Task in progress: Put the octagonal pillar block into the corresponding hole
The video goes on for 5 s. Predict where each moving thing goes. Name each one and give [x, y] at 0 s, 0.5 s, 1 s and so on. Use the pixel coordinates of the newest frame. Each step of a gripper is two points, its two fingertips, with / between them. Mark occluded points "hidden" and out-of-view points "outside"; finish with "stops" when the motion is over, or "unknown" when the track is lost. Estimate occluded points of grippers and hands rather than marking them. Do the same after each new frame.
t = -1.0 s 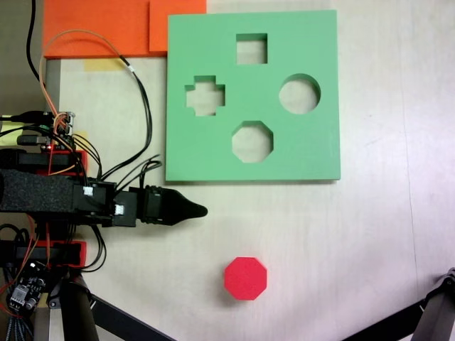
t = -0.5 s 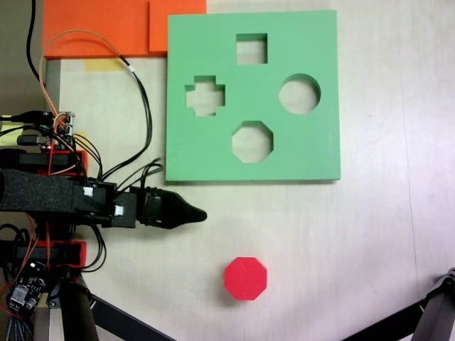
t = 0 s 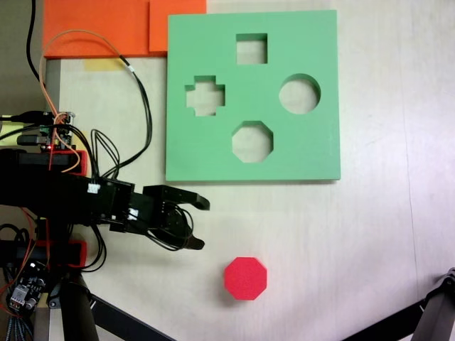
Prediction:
red octagonal block: [246, 278] [246, 278] [246, 278] [246, 278] [247, 278] [247, 276] [247, 235] [247, 199] [248, 168] [249, 136] [248, 135]
gripper: [206, 241]/[208, 215] [218, 280]/[222, 242] [238, 303]/[244, 257] [239, 307]/[243, 261] [240, 305]/[242, 262] [240, 304]/[241, 263] [234, 267]/[233, 226] [236, 180]/[235, 140] [243, 163]/[239, 125] [244, 161]/[240, 124] [244, 158]/[241, 120]

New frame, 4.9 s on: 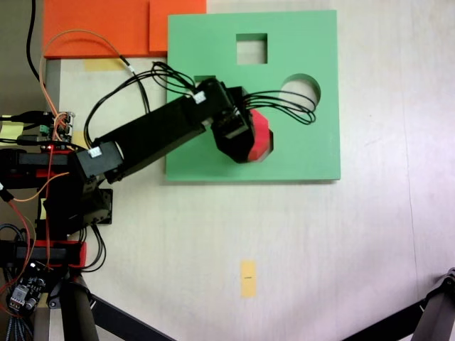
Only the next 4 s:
gripper: [243, 158]/[240, 121] [245, 158]/[241, 120] [245, 158]/[241, 120] [248, 162]/[244, 124] [248, 156]/[243, 120] [245, 161]/[240, 120] [236, 160]/[210, 121] [224, 205]/[209, 203] [205, 203]/[189, 204]

